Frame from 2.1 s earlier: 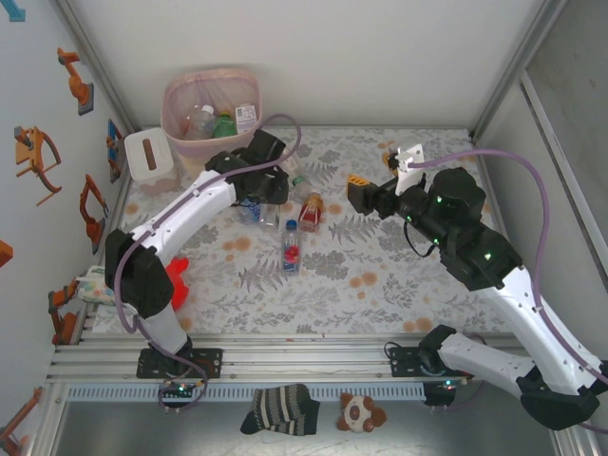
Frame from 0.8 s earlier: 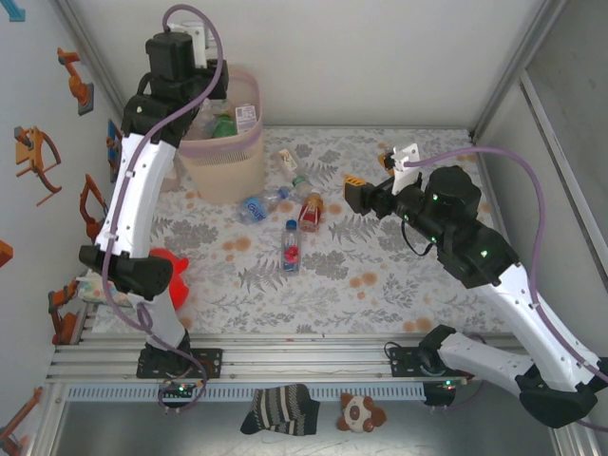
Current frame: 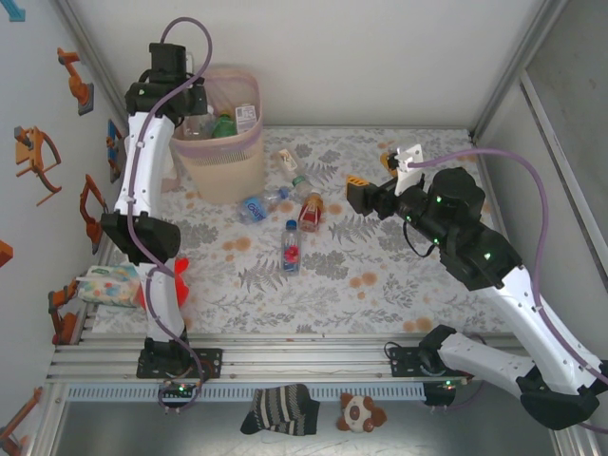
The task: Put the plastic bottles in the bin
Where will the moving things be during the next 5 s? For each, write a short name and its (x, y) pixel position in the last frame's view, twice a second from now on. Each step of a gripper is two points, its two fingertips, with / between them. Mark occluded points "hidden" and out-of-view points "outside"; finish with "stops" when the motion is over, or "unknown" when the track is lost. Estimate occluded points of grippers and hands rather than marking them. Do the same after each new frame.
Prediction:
clear bottle with white cap: (195, 112) (192, 113) (190, 114) (190, 116) (196, 117) (199, 118) (194, 120) (189, 122) stops
robot's left gripper: (179, 99)/(193, 98) (181, 106)/(194, 105) (181, 107)/(193, 105) (170, 106)/(183, 104) (171, 111)/(187, 112) (174, 113)/(198, 115) (181, 105)/(205, 104) (183, 124)/(194, 123) (185, 124)/(196, 123) (185, 111)/(199, 109) (216, 155)/(232, 156)

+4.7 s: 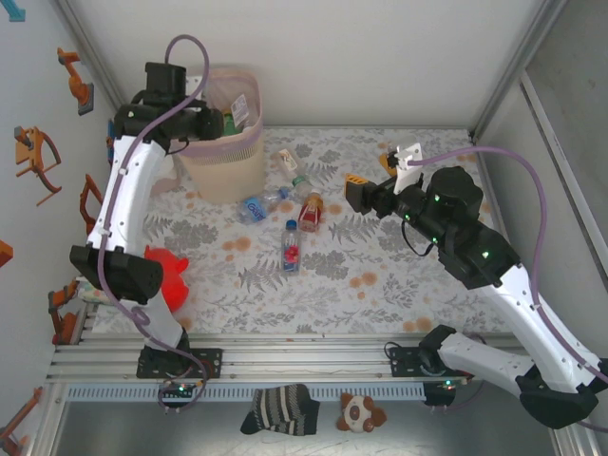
clear bottle with blue label: (260, 205) (260, 205) (260, 205) (260, 205) (260, 205) (262, 204) (264, 201) (266, 198) (267, 179) (250, 134) (231, 123)
robot's left gripper: (201, 123)/(215, 122) (221, 168)/(239, 170) (250, 187)/(268, 200) (252, 178)/(269, 199) (256, 182)/(271, 203) (253, 193)/(269, 212) (254, 199)/(268, 215) (256, 193)/(270, 207) (261, 161)/(278, 175) (244, 125)/(266, 137) (207, 82)/(232, 89)

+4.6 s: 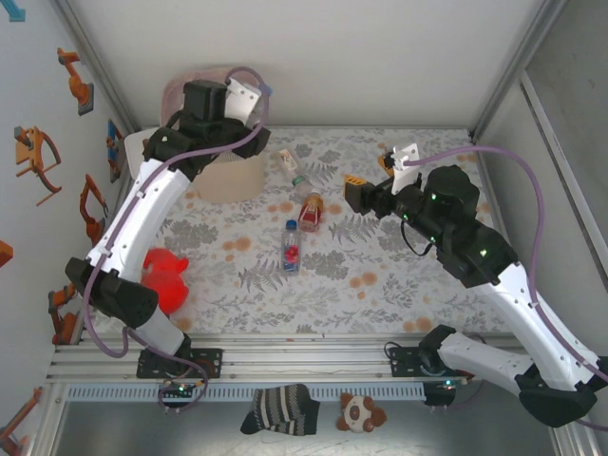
clear bottle with blue label: (246, 123) (227, 122) (208, 121) (200, 121) (200, 122) (200, 123) (207, 120) (212, 117) (214, 115) stops
robot's left gripper: (236, 116)/(259, 127) (201, 80)/(226, 85) (179, 102)/(202, 103) (174, 116)/(199, 115) (172, 117)/(202, 115) (168, 106)/(198, 104) (189, 105)/(209, 104) (202, 109)/(218, 108) (203, 114)/(226, 113) (212, 126)/(224, 125) (210, 98)/(222, 97)

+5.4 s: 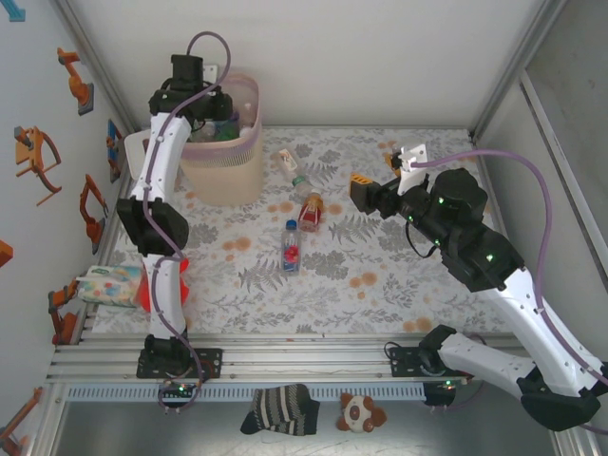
blue-capped bottle with red flower label: (291, 248) (291, 248) (291, 248) (291, 248) (291, 248) (291, 248) (291, 248) (291, 248) (288, 241) (287, 213) (270, 168)
robot's left gripper: (214, 105)/(224, 105) (217, 111)/(227, 111) (210, 95)/(221, 94) (247, 130)/(260, 132) (277, 182)/(299, 187) (278, 220)/(305, 224) (280, 240)/(305, 243) (282, 242)/(302, 245) (281, 239)/(299, 241) (280, 209)/(298, 213) (259, 163)/(275, 176)
robot's right gripper: (353, 173)/(385, 159) (353, 173)/(385, 159) (353, 173)/(385, 159) (352, 175)/(384, 161) (352, 180)/(383, 166) (351, 186)/(381, 172) (350, 189)/(380, 176) (352, 191)/(382, 178) stops

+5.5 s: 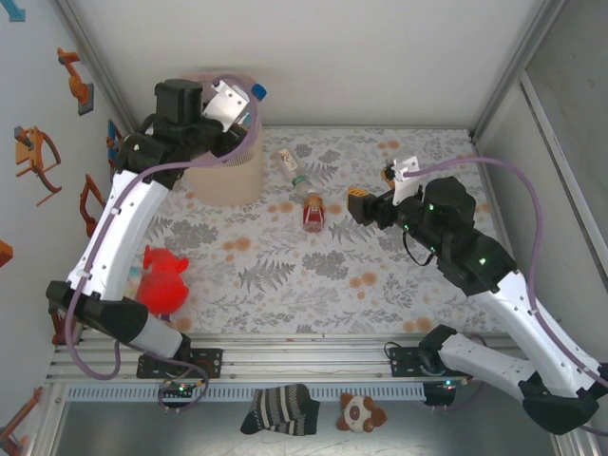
blue-capped bottle with red flower label: (234, 116) (216, 103) (203, 94) (207, 98) (202, 99) (199, 98) (199, 97) (202, 96) (206, 96) (210, 97) (211, 98)
robot's left gripper: (221, 112)/(239, 125) (206, 96)/(220, 111) (196, 86)/(206, 103) (204, 88)/(213, 108) (192, 78)/(206, 105) (175, 71)/(197, 95) (164, 81)/(186, 88) (172, 97)/(188, 98) (191, 106)/(206, 107) (187, 79)/(200, 80) (202, 76)/(212, 76)
robot's right gripper: (350, 188)/(380, 174) (350, 185)/(380, 172) (353, 182)/(384, 169) (352, 172)/(383, 159) (351, 172)/(382, 160) (350, 172)/(381, 159) (344, 170)/(375, 157) (342, 170)/(373, 157) (346, 170)/(377, 157) (347, 170)/(378, 157) (351, 171)/(382, 159)

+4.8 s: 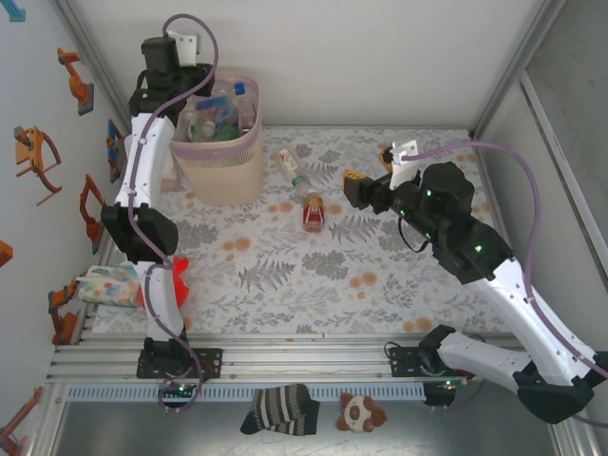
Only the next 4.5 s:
bottle with red and gold label: (313, 210) (313, 210) (313, 210) (313, 210) (313, 210) (313, 210) (313, 210) (315, 210) (322, 205) (322, 170)
robot's left gripper: (194, 67)/(205, 68) (206, 83)/(214, 83) (207, 93)/(215, 94) (195, 83)/(205, 84) (190, 117)/(203, 118) (198, 148)/(210, 149) (197, 160)/(210, 161) (195, 164)/(207, 164) (194, 164)/(207, 164) (171, 168)/(185, 165)
robot's right gripper: (347, 170)/(378, 158) (354, 172)/(385, 160) (352, 172)/(383, 160) (341, 171)/(373, 162) (321, 178)/(351, 173) (311, 197)/(339, 195) (304, 210)/(329, 210) (305, 212)/(325, 213) (313, 207)/(331, 207) (313, 173)/(332, 171)

